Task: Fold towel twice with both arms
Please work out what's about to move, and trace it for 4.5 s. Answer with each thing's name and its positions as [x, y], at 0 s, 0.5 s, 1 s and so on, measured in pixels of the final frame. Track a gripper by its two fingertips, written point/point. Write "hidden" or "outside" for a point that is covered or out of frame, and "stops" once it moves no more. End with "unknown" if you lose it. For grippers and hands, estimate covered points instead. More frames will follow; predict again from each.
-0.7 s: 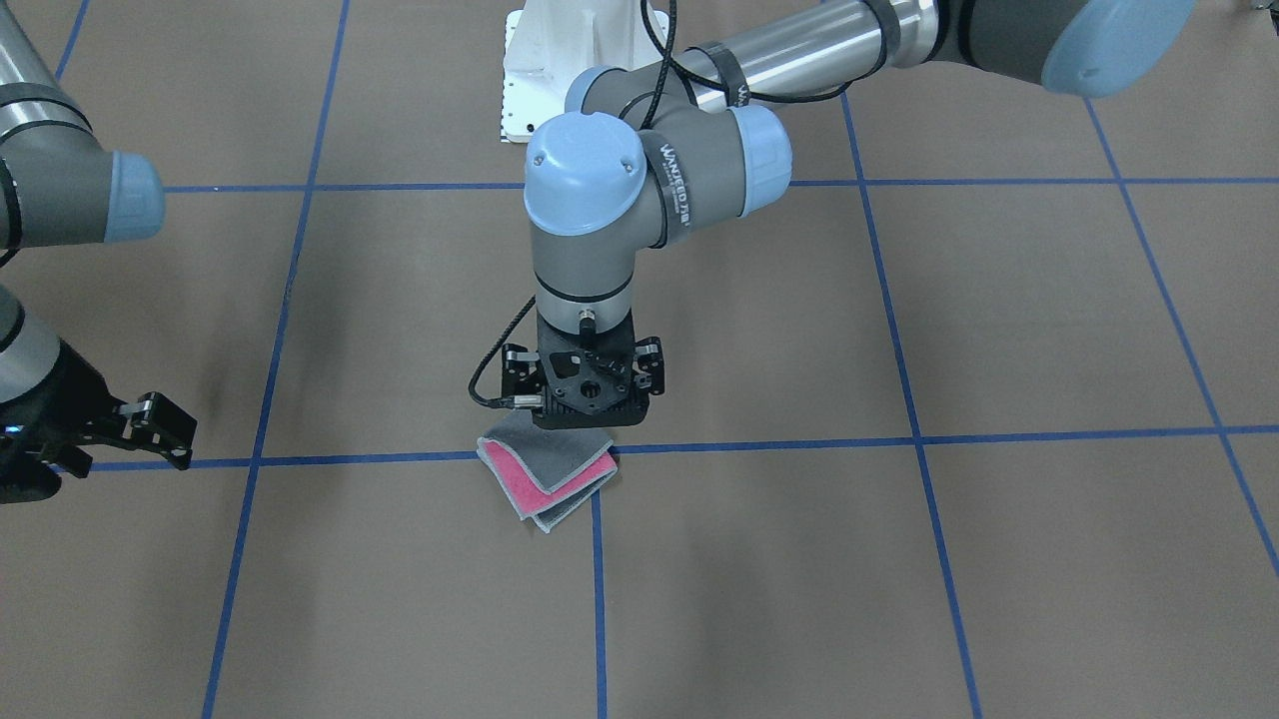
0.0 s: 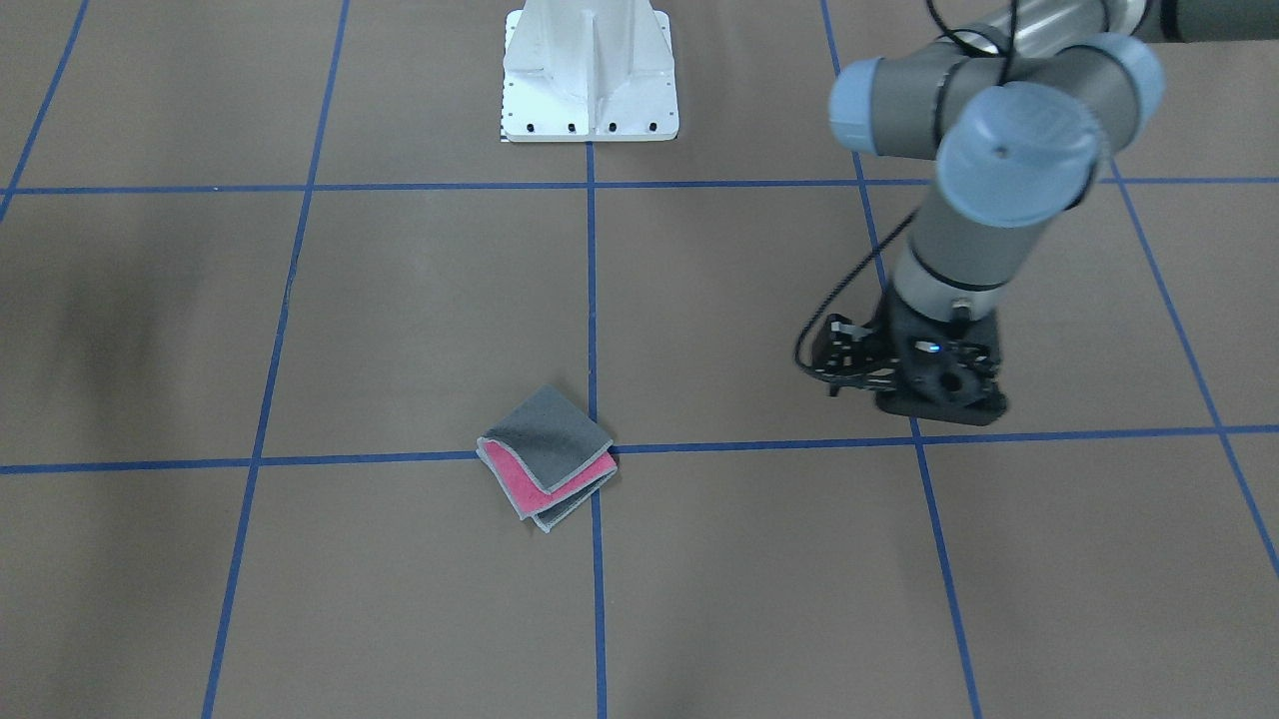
robot's left gripper: [929, 403]/[839, 391] [1226, 399]/[1126, 374] outside outside outside outside stops

